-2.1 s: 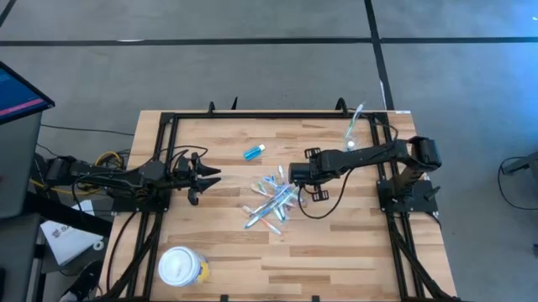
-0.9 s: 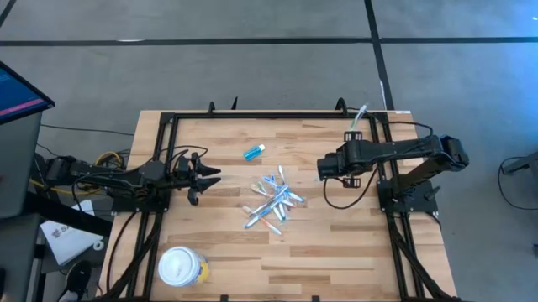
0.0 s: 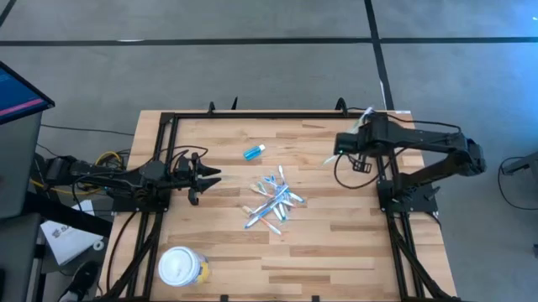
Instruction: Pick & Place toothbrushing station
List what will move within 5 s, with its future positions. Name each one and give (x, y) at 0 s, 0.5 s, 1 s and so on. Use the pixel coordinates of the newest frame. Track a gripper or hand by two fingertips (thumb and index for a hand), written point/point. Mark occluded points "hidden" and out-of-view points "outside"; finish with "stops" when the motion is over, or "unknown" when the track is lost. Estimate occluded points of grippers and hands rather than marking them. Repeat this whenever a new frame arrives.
light green toothbrush: (343, 154) (351, 147) (358, 147) (366, 147) (366, 148) (368, 150) stops
robot's right gripper: (364, 142)/(364, 142) (375, 136)/(375, 136) (383, 134)/(383, 134) (393, 139)/(393, 139) (399, 138)/(399, 138) (400, 139)/(400, 139) (397, 137)/(397, 137) (386, 140)/(386, 140) (378, 144)/(378, 144) (378, 146)/(379, 143) (371, 148)/(373, 140)

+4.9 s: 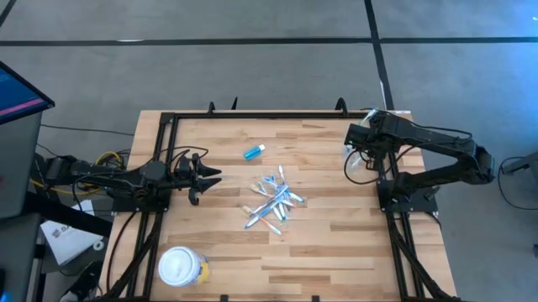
lavender toothbrush: (272, 201) (272, 201) (272, 201) (272, 201) (272, 201) (272, 199) (275, 186) (277, 174) (278, 161) (275, 155) (292, 156)
robot's left gripper: (222, 172)/(222, 179) (227, 183)/(227, 189) (248, 192)/(249, 197) (259, 196)/(260, 201) (264, 201)/(265, 207) (265, 205)/(266, 207) (268, 197)/(268, 197) (271, 177)/(271, 178) (273, 166)/(273, 166) (272, 159)/(272, 160) (289, 160)/(289, 161)
robot's right gripper: (375, 148)/(377, 140) (360, 150)/(361, 143) (358, 150)/(359, 143) (357, 150)/(358, 143) (357, 149)/(358, 143) (357, 149)/(358, 143) (356, 149)/(358, 143) (334, 154)/(335, 147) (310, 154)/(310, 146) (305, 155)/(303, 147) (305, 158)/(303, 150)

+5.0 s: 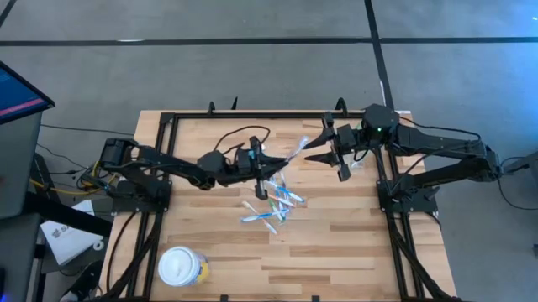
lavender toothbrush: (292, 156) (299, 155) (305, 154) (312, 145) (324, 128) (336, 118) (343, 120) (349, 122) stops
robot's left gripper: (289, 160)/(289, 161) (297, 161)/(297, 162) (296, 158)/(297, 161) (289, 159)/(289, 162) (288, 170)/(288, 174) (288, 176)/(288, 179) stops
robot's right gripper: (305, 158)/(303, 150) (305, 157)/(303, 150) (305, 157)/(305, 156) (315, 144)/(315, 144) (323, 126)/(323, 126) (334, 114)/(334, 114) (349, 112)/(349, 112) (355, 114)/(355, 114) (354, 118)/(354, 118) (349, 121)/(349, 120) (348, 121)/(351, 120)

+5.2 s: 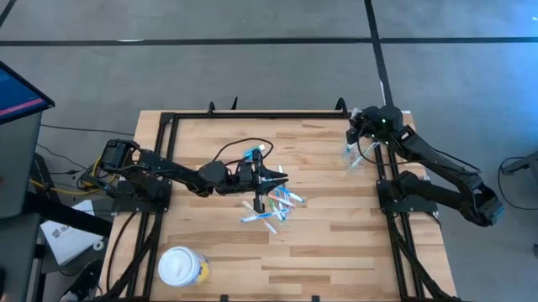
blue and white toothbrush: (265, 216) (265, 216) (265, 216) (265, 216) (265, 216) (265, 216) (265, 216) (265, 215) (268, 211) (278, 193) (287, 174)
robot's left gripper: (288, 176)/(289, 179) (288, 176)/(289, 179) (288, 182)/(288, 185) (274, 198)/(275, 200) (264, 216)/(264, 220) (256, 213)/(257, 218) (251, 214)/(252, 220) (252, 219)/(252, 219) (258, 216)/(258, 217) (270, 198)/(270, 198) (279, 179)/(279, 179)
robot's right gripper: (349, 120)/(353, 117) (348, 122)/(355, 118) (343, 126)/(348, 121) (337, 131)/(342, 126) (330, 138)/(334, 131) (325, 147)/(328, 140) stops

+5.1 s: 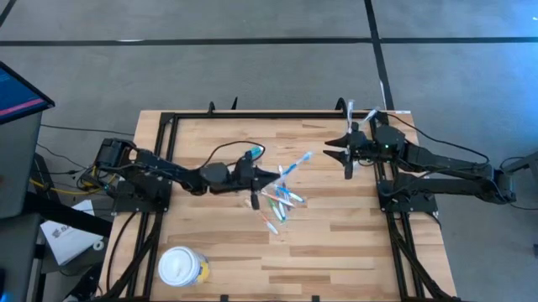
blue and white toothbrush: (290, 169) (291, 159) (302, 153) (312, 153) (316, 155) (316, 155) (322, 151) (331, 146) (340, 140) (349, 135) (355, 129)
robot's left gripper: (280, 174)/(280, 174) (283, 163)/(283, 163) (293, 156)/(293, 156) (306, 159)/(306, 159) (306, 159)/(306, 159) (306, 159)/(306, 159) (305, 158)/(305, 162) (291, 164)/(292, 169) (283, 173)/(284, 179) stops
robot's right gripper: (323, 151)/(324, 144) (321, 152)/(321, 145) (316, 154)/(316, 147) (316, 156)/(316, 148) (317, 154)/(317, 149) (317, 153)/(317, 152) (318, 154)/(318, 153) (326, 147)/(326, 146) (334, 140)/(334, 139) (347, 130)/(347, 130) (358, 120)/(358, 120)

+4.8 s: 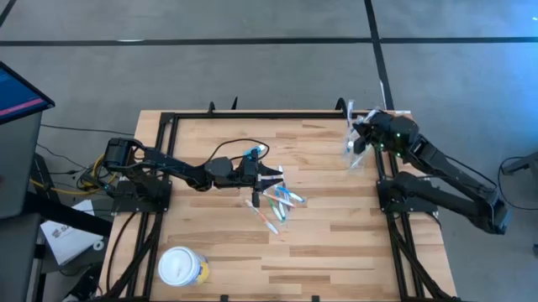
human hand: outside outside outside (44, 259)/(48, 243) (40, 224)/(37, 210) (41, 224)/(40, 209) (42, 224)/(40, 209) (42, 223)/(40, 208) (42, 223)/(40, 208) (50, 244)/(57, 229) outside
robot's left gripper: (283, 174)/(284, 179) (283, 174)/(284, 179) (283, 176)/(284, 181) (283, 176)/(284, 181) (283, 176)/(284, 181) (283, 176)/(284, 181) (283, 176)/(284, 182) (283, 177)/(283, 183) (277, 177)/(277, 182) (264, 182)/(264, 187) (256, 181)/(257, 186)
robot's right gripper: (354, 124)/(354, 124) (359, 116)/(359, 116) (353, 118)/(354, 118) (353, 121)/(354, 121) (350, 123)/(351, 122) (350, 123)/(352, 122) (349, 124)/(354, 121) (345, 123)/(350, 120) (333, 138)/(336, 133) (327, 150)/(329, 145) (321, 155)/(323, 150)

